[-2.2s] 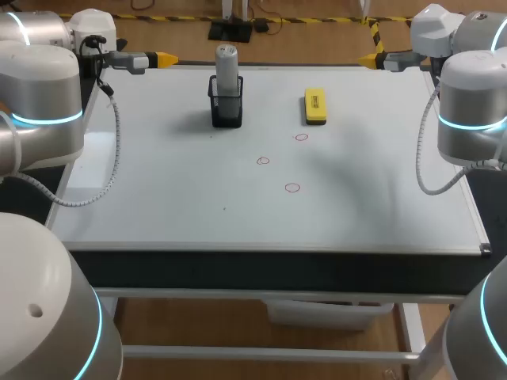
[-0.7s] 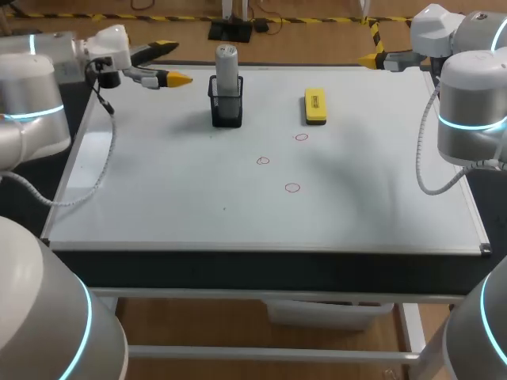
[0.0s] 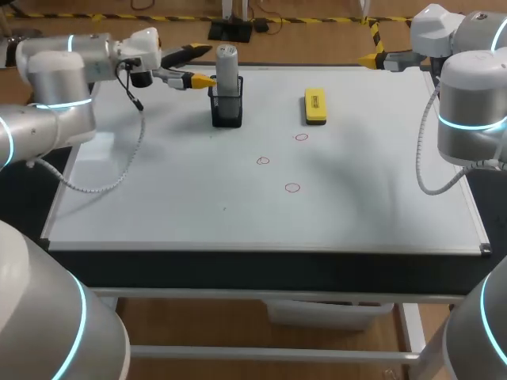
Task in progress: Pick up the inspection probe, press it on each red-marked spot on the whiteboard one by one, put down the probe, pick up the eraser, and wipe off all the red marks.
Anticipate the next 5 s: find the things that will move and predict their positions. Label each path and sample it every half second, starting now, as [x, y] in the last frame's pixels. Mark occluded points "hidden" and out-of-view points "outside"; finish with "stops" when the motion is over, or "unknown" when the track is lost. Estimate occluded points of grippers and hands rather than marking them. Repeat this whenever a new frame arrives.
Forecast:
grey cylindrical inspection probe: [227, 82] [227, 82] [227, 82] [228, 81] [227, 78] [225, 69] [222, 57] [218, 43] [196, 44] [167, 56] [157, 65]
robot's left gripper: [213, 62] [229, 64] [237, 65] [239, 65] [238, 63] [235, 52] [234, 39] [228, 22] [203, 16] [175, 33] [156, 50]

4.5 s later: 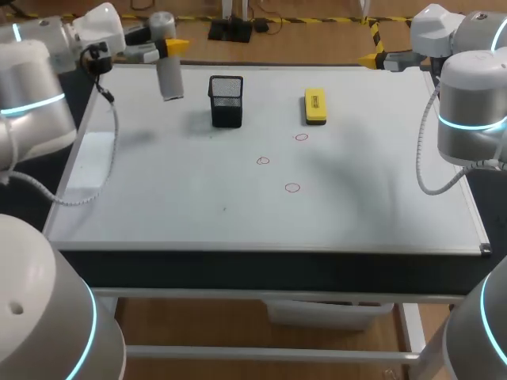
grey cylindrical inspection probe: [167, 56] [157, 65] [148, 73] stops
robot's left gripper: [175, 33] [156, 50] stops
robot's right gripper: [384, 43] [384, 43] [384, 43] [368, 46] [347, 44] [330, 56] [328, 59] [323, 58] [317, 71] [323, 86] [318, 99]

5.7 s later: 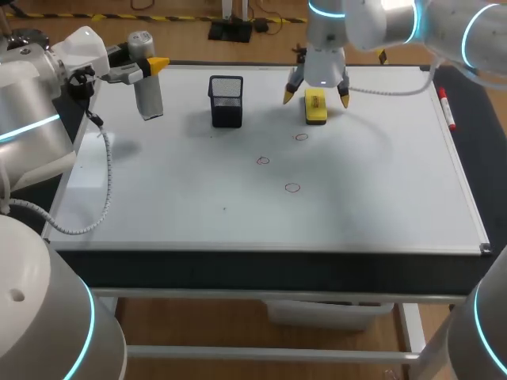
grey cylindrical inspection probe: [146, 75] [146, 75] [146, 75] [146, 75] [146, 75] [146, 75] [163, 84] [201, 105] [228, 114] [243, 117] [254, 119]
yellow whiteboard eraser: [315, 106] [316, 104] [321, 97] [346, 91] [371, 94] [380, 97] stops
robot's left gripper: [152, 52] [152, 52] [152, 52] [152, 52] [152, 52] [152, 52] [170, 61] [212, 81] [239, 93] [257, 94] [264, 98]
robot's right gripper: [316, 105] [317, 106] [321, 98] [349, 87] [375, 93] [385, 98] stops

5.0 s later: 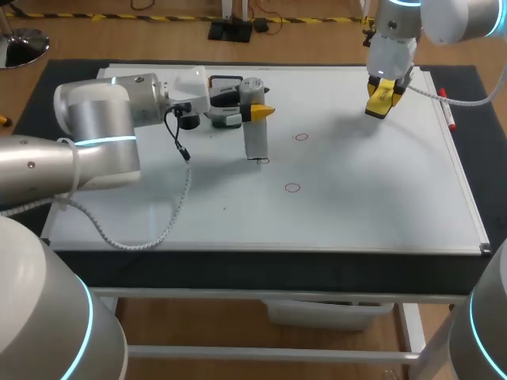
grey cylindrical inspection probe: [254, 119] [258, 121] [260, 123] [261, 124] [261, 123] [241, 118] [204, 112] [176, 107] [167, 104] stops
yellow whiteboard eraser: [382, 98] [382, 98] [382, 98] [382, 98] [382, 98] [382, 98] [382, 98] [382, 98] [374, 99] [338, 108] [297, 127]
robot's left gripper: [265, 98] [270, 101] [272, 104] [273, 106] [272, 104] [253, 99] [215, 93] [183, 82] [175, 82] stops
robot's right gripper: [385, 98] [385, 98] [385, 98] [385, 98] [385, 98] [385, 98] [385, 98] [385, 98] [385, 98] [340, 106] [297, 125]

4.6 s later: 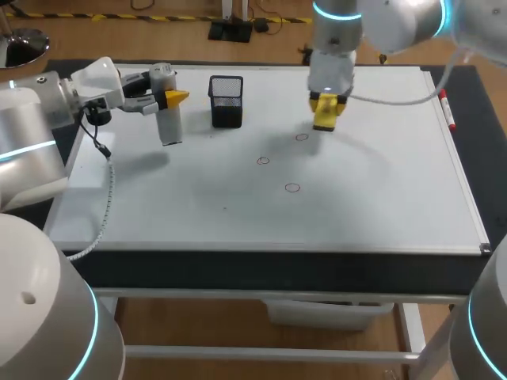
yellow whiteboard eraser: [326, 112] [289, 131] [262, 147] [254, 154] [256, 156] [258, 156] [267, 153] [275, 150] [273, 151] [260, 159] [262, 162]
robot's right gripper: [329, 109] [290, 128] [263, 144] [254, 152] [256, 154] [259, 155] [267, 152] [277, 149] [273, 142] [258, 158] [261, 160]

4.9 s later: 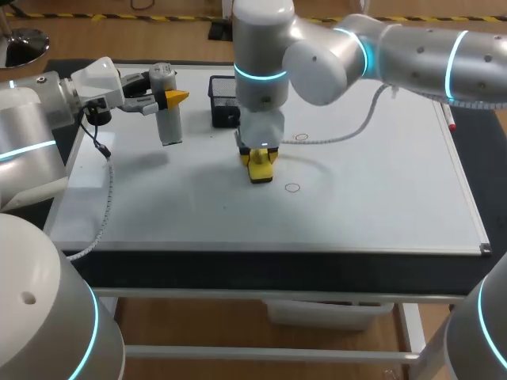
grey cylindrical inspection probe: [166, 104] [166, 104] [166, 104] [166, 104] [166, 104] [167, 104] [183, 109] [224, 114] [263, 112] [290, 107] [300, 103]
yellow whiteboard eraser: [259, 163] [272, 158] [298, 136] [336, 119] [381, 112] [395, 111] stops
robot's left gripper: [175, 82] [175, 82] [175, 82] [174, 82] [175, 82] [175, 82] [192, 86] [236, 98] [278, 96] [305, 88] [314, 85]
robot's right gripper: [259, 161] [273, 156] [288, 138] [339, 113] [389, 111] [398, 110] stops

